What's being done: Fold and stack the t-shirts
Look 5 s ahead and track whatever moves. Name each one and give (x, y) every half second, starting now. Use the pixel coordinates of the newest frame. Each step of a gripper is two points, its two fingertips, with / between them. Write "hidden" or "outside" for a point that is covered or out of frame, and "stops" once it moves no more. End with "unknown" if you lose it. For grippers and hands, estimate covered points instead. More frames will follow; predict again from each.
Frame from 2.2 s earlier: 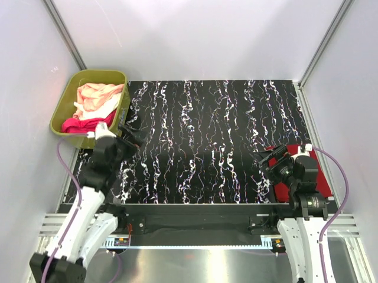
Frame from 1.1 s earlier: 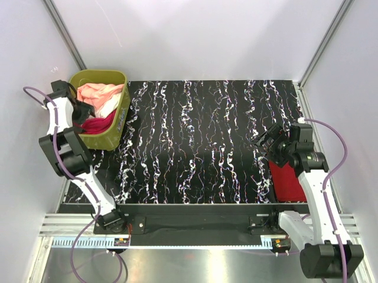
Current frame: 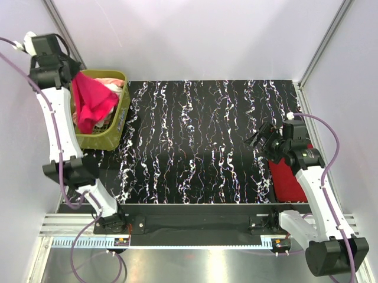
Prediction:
bright pink t-shirt: (93, 101) (77, 89) (124, 138) (164, 165) (166, 165) (166, 165) (166, 165) (166, 165) (168, 164) (162, 145) (149, 122)
robot's left gripper: (75, 67)/(75, 67) (22, 11)/(22, 11) (157, 56)/(157, 56) (152, 141)/(169, 139) (136, 155)/(150, 152) (132, 181)/(147, 170) (134, 181)/(146, 171) (137, 175)/(138, 175) (129, 151)/(129, 151) (121, 104)/(121, 104) (103, 46)/(103, 46)
robot's right gripper: (246, 142)/(260, 153) (240, 145)/(255, 154) (237, 147)/(252, 155) (227, 148)/(239, 155) (187, 144)/(200, 149) (173, 164)/(185, 166) (171, 166)/(181, 168) (173, 168)/(178, 169) (177, 157)/(177, 157) (200, 117)/(200, 117) (199, 114)/(199, 114)

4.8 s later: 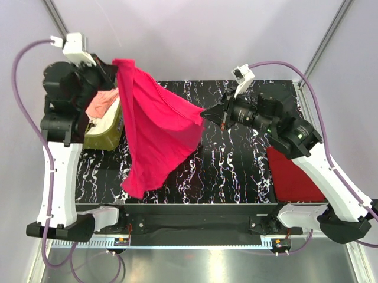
bright pink t-shirt: (156, 127) (134, 110) (151, 133) (200, 164) (206, 166) (206, 166) (205, 166) (202, 160) (200, 160) (199, 159) (198, 157)
robot's left gripper: (115, 65)/(115, 65) (49, 35)/(49, 35) (144, 30)/(144, 30) (187, 125)/(202, 130) (160, 137)/(174, 139) (153, 171)/(168, 172) (162, 170)/(162, 170) (149, 131)/(149, 131) (138, 141)/(152, 142) (128, 172)/(145, 166) (134, 171)/(145, 163)
robot's right gripper: (201, 113)/(201, 113) (203, 124)/(203, 124) (215, 136)/(215, 136) (253, 156)/(264, 160) (225, 145)/(238, 149) (221, 137)/(231, 140) (236, 138)/(242, 141) (245, 144)/(250, 146) (246, 137)/(256, 141) (245, 159)/(256, 166) (245, 167)/(255, 174)

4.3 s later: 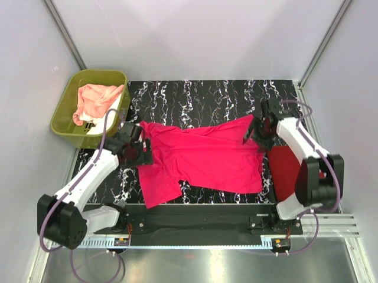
bright pink t-shirt: (200, 159) (198, 157) (196, 155) (196, 152) (196, 152) (196, 152) (196, 151) (196, 151) (196, 150) (198, 149) (198, 122)
olive green plastic bin: (92, 110) (92, 106) (92, 102) (97, 97) stops
robot's left gripper: (133, 166)/(150, 163) (130, 169)/(142, 161) (140, 166)/(141, 166) (130, 155)/(143, 147) (135, 181)/(142, 175) (134, 193)/(141, 185) (138, 189)/(138, 189) (136, 184)/(136, 184) (135, 179)/(135, 179) (134, 168)/(134, 168) (140, 97)/(140, 97)
robot's right gripper: (244, 144)/(256, 151) (245, 167)/(255, 173) (243, 167)/(251, 173) (241, 142)/(252, 147) (249, 158)/(256, 162) (248, 163)/(254, 167) (250, 163)/(259, 169) (257, 168)/(260, 171) (255, 169)/(261, 174) (258, 169)/(258, 169) (264, 100)/(264, 100)

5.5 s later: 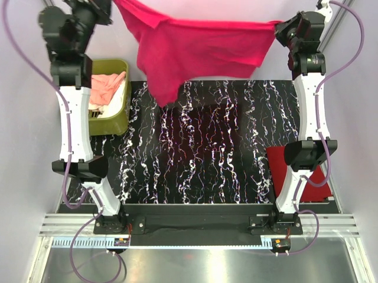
bright pink t-shirt: (195, 50) (193, 85) (191, 88) (188, 68) (186, 48) (174, 66) (161, 86) (164, 114) (196, 161) (203, 162) (193, 139)
robot's left gripper: outside (125, 56)/(125, 56) (122, 48)/(122, 48) outside outside outside (82, 6)/(82, 6) (29, 85)/(29, 85) (149, 81)/(149, 81) (155, 102)/(155, 102) (143, 73)/(143, 73)
robot's right gripper: (277, 26)/(277, 26) (269, 67)/(269, 67) (267, 73)/(267, 73) (281, 18)/(281, 18) (281, 19)/(281, 19) (276, 15)/(276, 15) (277, 44)/(277, 44) (282, 93)/(282, 93) (254, 108)/(254, 108) (253, 113)/(253, 113) (253, 98)/(253, 98)

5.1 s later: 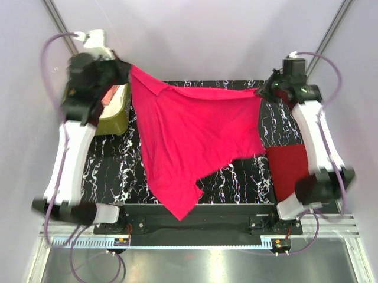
bright pink t-shirt: (190, 133) (183, 139) (183, 160) (189, 123) (184, 117) (184, 166) (196, 164) (203, 153) (206, 142) (204, 138) (202, 131)
robot's left gripper: (129, 64)/(129, 64) (74, 99)/(74, 99) (118, 75)/(118, 75) (126, 61)/(126, 61) (60, 81)/(60, 81) (88, 70)/(88, 70) (149, 112)/(149, 112) (154, 102)/(154, 102) (150, 88)/(150, 88) (148, 83)/(148, 83) (143, 77)/(143, 77)
robot's right gripper: (257, 92)/(257, 92) (292, 113)/(292, 113) (265, 100)/(265, 100) (267, 80)/(267, 80) (292, 92)/(292, 92) (276, 90)/(276, 90) (247, 106)/(247, 106) (247, 91)/(247, 91) (250, 84)/(250, 84) (251, 83)/(251, 83) (250, 79)/(250, 79)

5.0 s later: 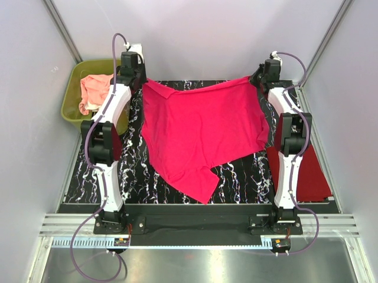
bright pink t-shirt: (201, 131) (202, 134) (202, 140) (202, 143) (202, 144) (202, 144) (201, 144) (201, 144) (201, 144) (200, 142) (198, 137)
robot's left gripper: (142, 77)/(142, 77) (153, 91)/(153, 91) (146, 108)/(146, 108) (150, 124)/(150, 124) (153, 131)/(153, 131) (150, 136)/(158, 133) (142, 116)/(156, 113) (139, 122)/(150, 120) (142, 128)/(150, 127) (144, 122)/(144, 122) (137, 113)/(147, 113)
robot's right gripper: (250, 79)/(250, 79) (249, 81)/(249, 81) (252, 89)/(252, 89) (256, 97)/(256, 97) (257, 102)/(257, 102) (258, 107)/(262, 109) (258, 99)/(270, 103) (252, 101)/(262, 103) (253, 102)/(259, 103) (256, 100)/(257, 100) (251, 102)/(258, 104)

